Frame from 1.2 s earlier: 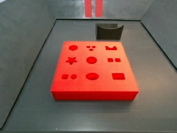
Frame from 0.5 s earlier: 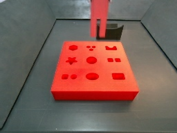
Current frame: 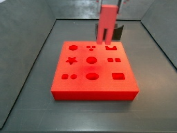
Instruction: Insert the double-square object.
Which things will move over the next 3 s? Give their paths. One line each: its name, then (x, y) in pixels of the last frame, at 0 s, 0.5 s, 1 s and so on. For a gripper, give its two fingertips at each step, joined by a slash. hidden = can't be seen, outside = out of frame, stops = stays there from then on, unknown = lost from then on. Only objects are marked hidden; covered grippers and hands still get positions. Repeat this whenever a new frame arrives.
red double-square peg: (106, 24) (115, 31) (121, 37) (121, 40) (120, 44) (118, 51) (116, 57)
robot gripper: (99, 12)/(118, 14) (108, 21)/(127, 22) (114, 28)/(132, 29) (115, 32)/(133, 32) (114, 36)/(131, 37) (113, 44)/(129, 44) (112, 51)/(127, 51)

